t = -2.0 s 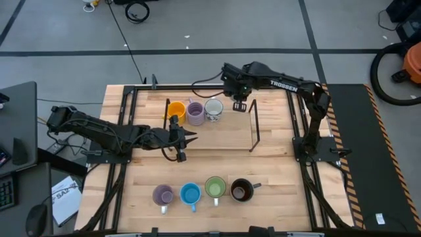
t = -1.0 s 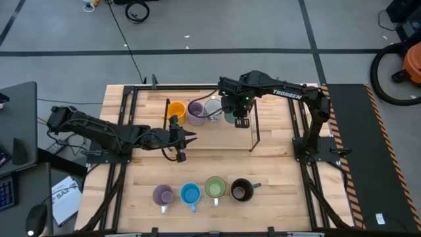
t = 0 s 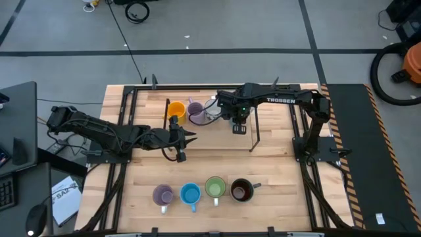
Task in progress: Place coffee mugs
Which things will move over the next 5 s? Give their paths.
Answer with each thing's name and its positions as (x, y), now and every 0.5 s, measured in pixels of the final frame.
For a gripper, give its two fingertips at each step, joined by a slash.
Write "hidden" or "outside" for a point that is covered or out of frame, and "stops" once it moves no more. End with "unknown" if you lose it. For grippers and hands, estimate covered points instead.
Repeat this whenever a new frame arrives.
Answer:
robot's left gripper: (197, 134)/(198, 138) (197, 134)/(198, 138) (197, 135)/(198, 138) (196, 139)/(196, 142) (191, 148)/(191, 151) (198, 148)/(199, 152) (210, 154)/(211, 158) (202, 169)/(202, 173) (197, 176)/(198, 181) (192, 178)/(193, 185) (192, 181)/(193, 188)
robot's right gripper: (236, 122)/(236, 121) (236, 121)/(236, 118) (236, 115)/(236, 111) (236, 107)/(237, 102) (242, 100)/(244, 95) (252, 102)/(254, 97) (260, 108)/(263, 104) (269, 110)/(272, 105) stops

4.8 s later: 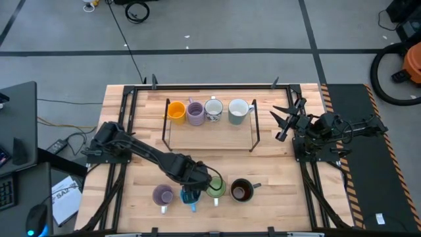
blue mug: (190, 194) (190, 194) (191, 194) (186, 178) (189, 155) (194, 140) (196, 136) (197, 135) (199, 134) hidden hidden
robot's left gripper: (192, 180)/(193, 187) (192, 182)/(193, 187) (191, 184)/(191, 185) (185, 169)/(185, 170) (189, 144)/(189, 145) (198, 126)/(198, 127) (198, 128)/(198, 129) (199, 126)/(199, 127) (199, 123)/(199, 126) (202, 120)/(201, 125) (205, 141)/(204, 146)

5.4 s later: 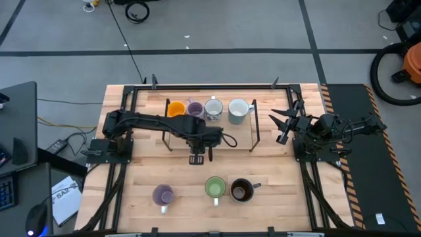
purple mug with white handle: (163, 196) (163, 196) (163, 196) (163, 196) hidden hidden hidden hidden hidden (166, 192) (177, 174)
robot's left gripper: (202, 145)/(202, 150) (201, 141)/(201, 145) (200, 137)/(200, 141) (199, 137)/(199, 141) (190, 160)/(190, 164) (173, 186)/(173, 190) (171, 183)/(169, 191) (164, 184)/(163, 191) (164, 182)/(163, 189) (166, 183)/(166, 184) (176, 162)/(176, 163)

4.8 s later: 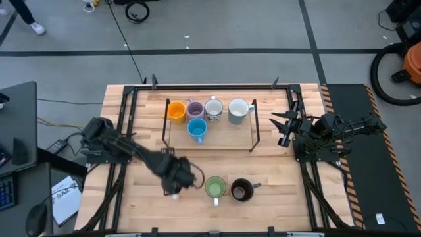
purple mug with white handle: (173, 183) (184, 162) (184, 153) (181, 147) (179, 142) (176, 137) (176, 136) (176, 135) (177, 133) stops
robot's left gripper: (172, 172)/(172, 173) (183, 151)/(183, 152) (183, 141)/(183, 142) (180, 136)/(180, 137) (180, 131)/(180, 132) (179, 128)/(179, 128) (180, 127)/(180, 128) (181, 126)/(181, 128) (180, 123)/(179, 126) (178, 120)/(178, 123) (177, 119)/(177, 122)

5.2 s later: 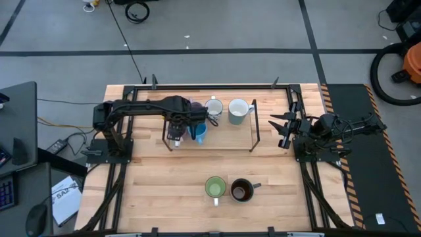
robot's left gripper: (177, 119)/(177, 123) (196, 117)/(196, 123) (214, 135)/(214, 141) (223, 146)/(222, 152) (220, 142)/(219, 148) (211, 140)/(211, 146) (210, 139)/(210, 145) (206, 134)/(206, 141) (203, 129)/(204, 136) (198, 125)/(199, 131) (198, 128)/(198, 134)
robot's right gripper: (269, 121)/(270, 116) (269, 121)/(270, 116) (268, 121)/(270, 116) (262, 131)/(263, 126) (252, 129)/(252, 125) (236, 138)/(236, 134) (230, 158)/(229, 153) (238, 179)/(235, 172) (242, 184)/(241, 177) (240, 186)/(239, 179) (240, 186)/(239, 180)

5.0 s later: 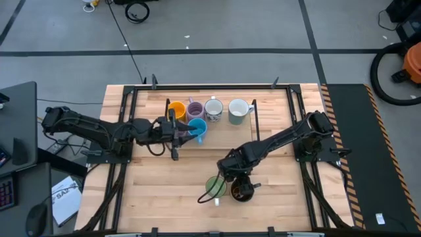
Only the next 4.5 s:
gray mug with dark interior: (242, 190) (244, 187) (244, 177) (237, 161) (235, 147) (237, 137) (239, 131) stops
robot's right gripper: (240, 186)/(239, 180) (240, 180)/(240, 178) (242, 173)/(242, 171) (231, 155)/(230, 153) (229, 135)/(229, 133) (235, 124)/(235, 122) (239, 125)/(239, 123) (241, 126)/(241, 125) (241, 125)/(241, 121) (242, 124)/(243, 119)

